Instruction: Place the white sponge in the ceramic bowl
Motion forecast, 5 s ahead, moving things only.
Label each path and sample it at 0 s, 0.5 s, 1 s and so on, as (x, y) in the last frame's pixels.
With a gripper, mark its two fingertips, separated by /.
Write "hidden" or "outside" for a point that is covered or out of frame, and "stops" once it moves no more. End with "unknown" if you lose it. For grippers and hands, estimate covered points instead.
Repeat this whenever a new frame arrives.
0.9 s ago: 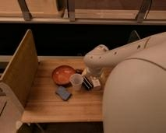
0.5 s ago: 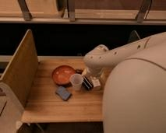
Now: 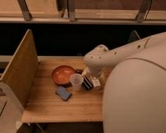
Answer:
robot's right gripper: (84, 77)/(102, 79) (84, 77)/(102, 79) (84, 77)/(102, 79) (80, 77)/(98, 78) (71, 84)/(89, 79) (70, 88)/(88, 82) (60, 92)/(75, 80) (52, 97)/(66, 83) (52, 98)/(65, 83) (51, 103)/(64, 89) (55, 102)/(68, 90)

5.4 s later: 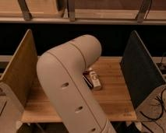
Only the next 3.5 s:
robot's right gripper: (56, 101)/(68, 91) (59, 97)/(64, 93) (60, 92)/(61, 91) (58, 80)/(58, 79) (62, 73)/(63, 72) (61, 73)/(63, 70) (57, 77)/(66, 66) (57, 78)/(67, 65)

